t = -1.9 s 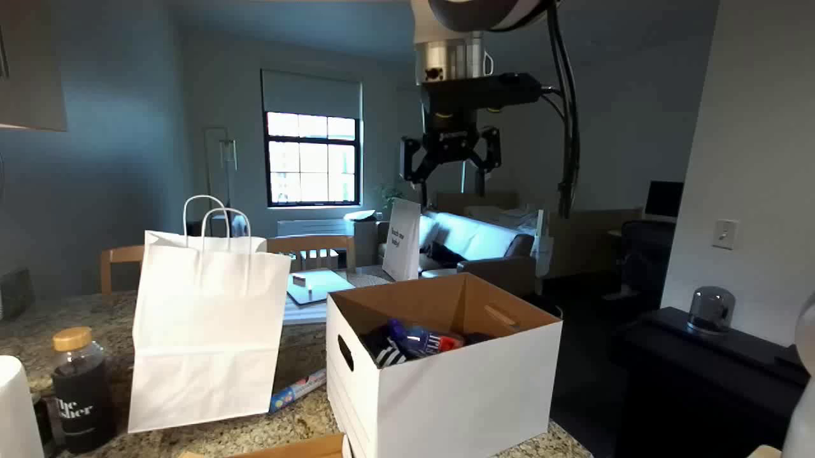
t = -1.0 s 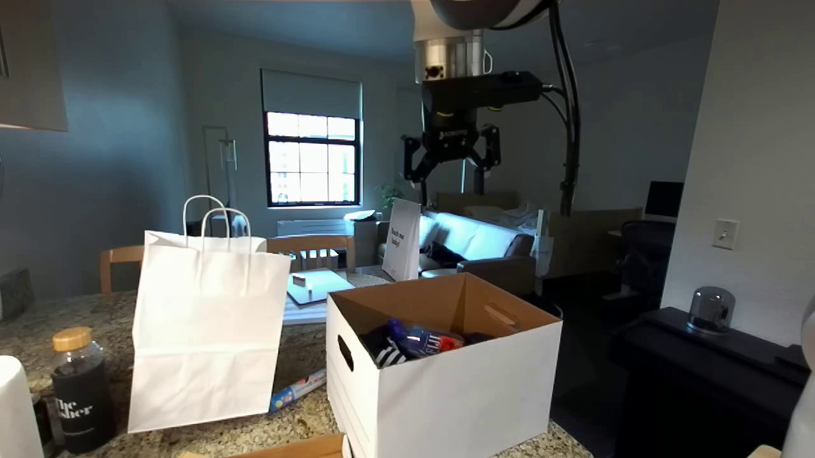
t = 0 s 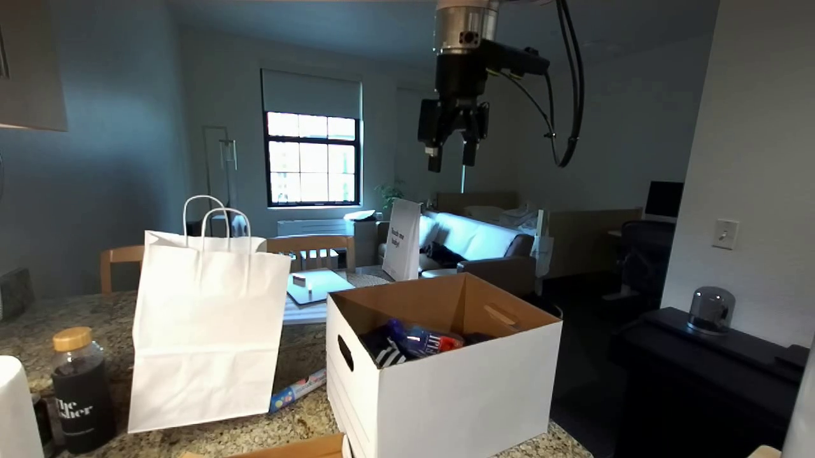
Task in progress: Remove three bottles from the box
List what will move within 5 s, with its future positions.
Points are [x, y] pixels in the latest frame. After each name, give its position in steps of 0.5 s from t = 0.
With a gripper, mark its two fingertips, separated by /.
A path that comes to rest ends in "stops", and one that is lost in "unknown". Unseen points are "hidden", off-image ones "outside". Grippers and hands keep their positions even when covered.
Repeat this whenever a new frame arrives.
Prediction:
gripper: [467, 165]/[435, 171] [474, 168]/[450, 175] [474, 169]/[450, 175] [467, 196]/[456, 204] [465, 211]/[462, 220] [461, 210]/[460, 218] [451, 219]/[457, 227] [444, 236]/[441, 247] [443, 258]/[444, 268] [439, 270]/[440, 280] [430, 287]/[429, 298]

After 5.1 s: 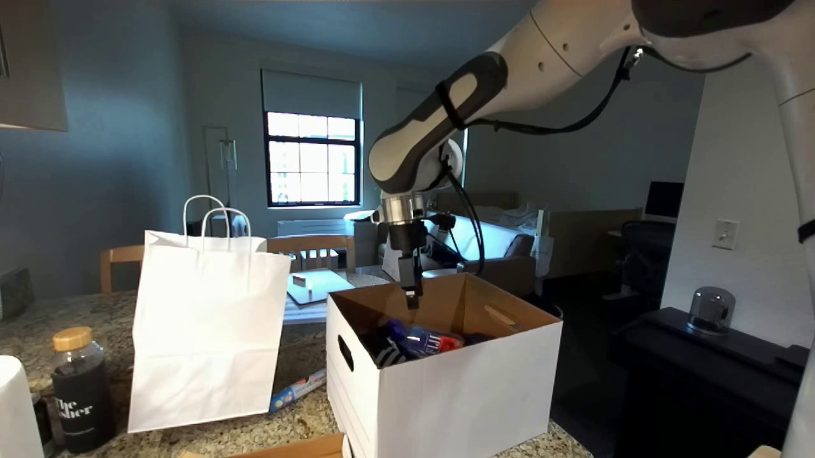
gripper: [420, 295]/[415, 307] [399, 312]/[391, 331] [403, 327]/[397, 348] [402, 338]/[399, 352] [403, 342]/[403, 344] [401, 321]/[401, 322] [415, 327]/[414, 337] [406, 329]/[407, 350] [410, 319]/[414, 341] [422, 331]/[429, 350] [422, 326]/[433, 345]

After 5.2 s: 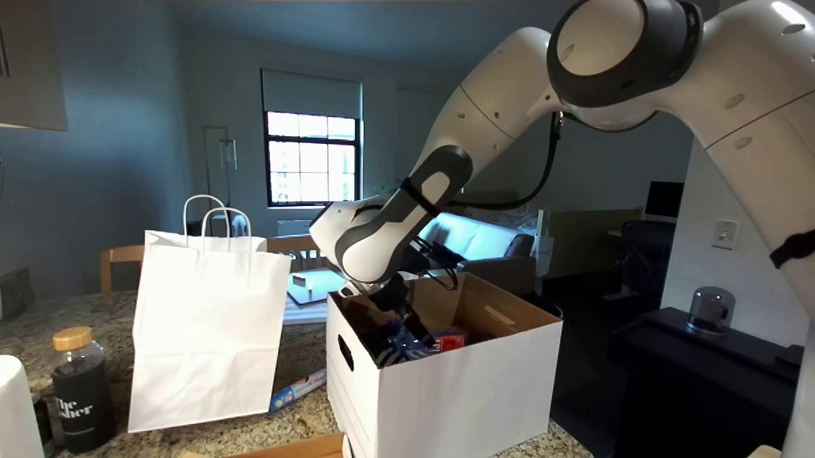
clear Fiji water bottle: [436, 345] [436, 344] [436, 344] [436, 344] [437, 345] [436, 344] [435, 336] [437, 322] [441, 305] [430, 282] [392, 272]
gripper: [418, 324]/[431, 343] [408, 328]/[422, 348] [402, 331]/[417, 351] [399, 339]/[410, 353] [402, 343]/[408, 351] [403, 343]/[408, 351] [400, 333]/[405, 341] [402, 316]/[407, 324] [402, 298]/[405, 307] [395, 262]/[392, 271] [358, 242]/[350, 251]

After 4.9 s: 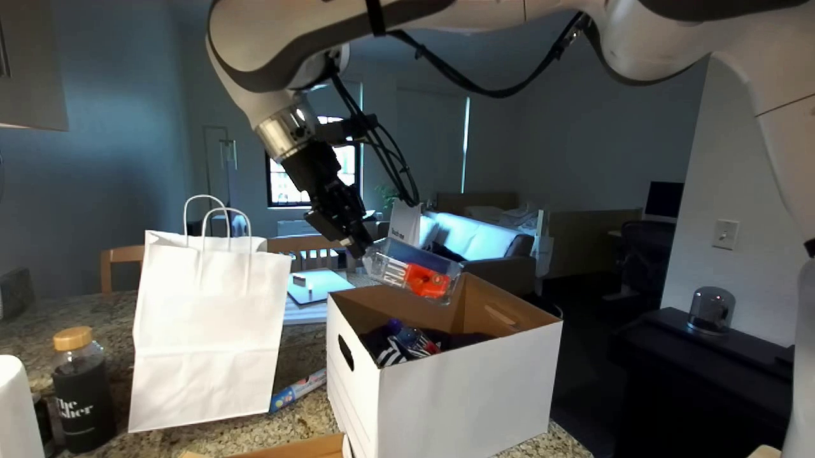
clear Fiji water bottle: [411, 271] [339, 276] [267, 282] [188, 365] hidden hidden hidden hidden hidden hidden hidden
gripper: [369, 245]/[362, 254] [317, 227]/[304, 234] [254, 225]/[236, 230] [189, 292]/[161, 298] [198, 446]/outside outside outside outside [179, 452]/outside [299, 350]/[220, 373] [390, 263]/[337, 281]

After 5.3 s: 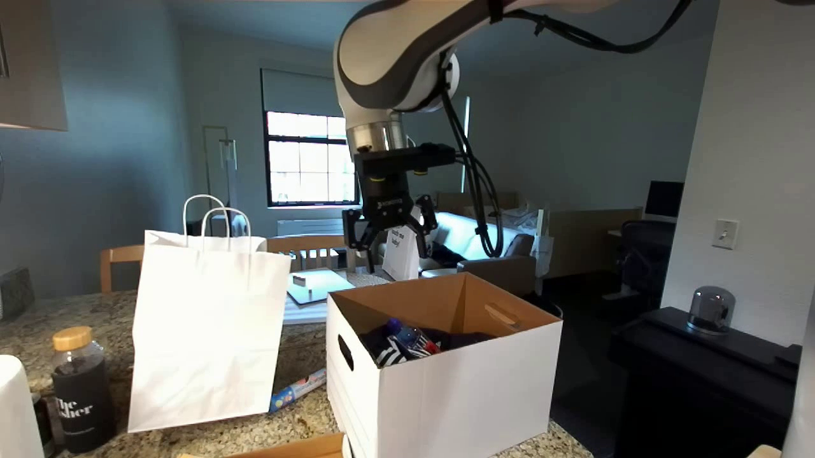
gripper: [423, 258]/[375, 272] [455, 261]/[410, 273] [456, 261]/[412, 273] [441, 274]/[395, 283] [411, 298]/[365, 298] [404, 282]/[361, 286] [424, 281]/[389, 288] [420, 289]/[391, 299] [417, 303]/[390, 318] [409, 308]/[383, 325] [408, 309]/[380, 324]

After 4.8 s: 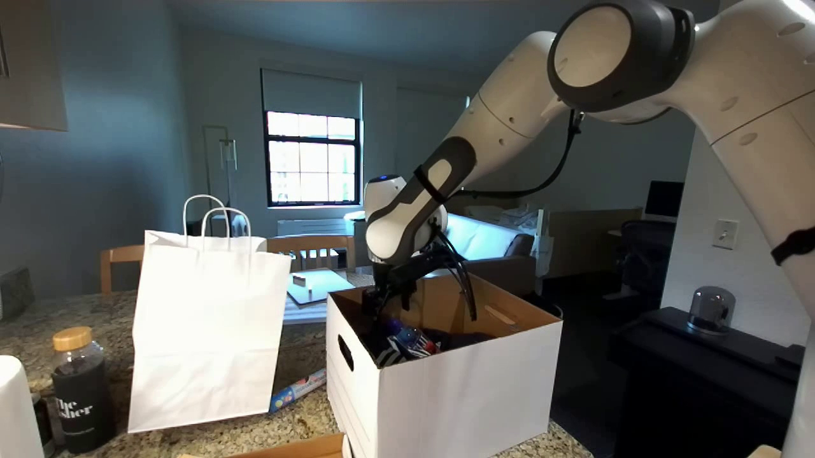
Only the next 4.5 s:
Fiji water bottle with blue cap: [415, 343] [415, 343] [415, 343] [415, 344] [414, 345] [416, 343] [418, 332] [408, 290] [381, 263] [350, 241]
gripper: [405, 310]/[378, 326] [412, 307]/[383, 321] [412, 320]/[380, 334] [409, 321]/[378, 337] [402, 327]/[385, 338] [400, 323]/[388, 331] [403, 312]/[391, 320] [394, 267]/[379, 272] [385, 212]/[368, 214] [341, 197]/[320, 197]

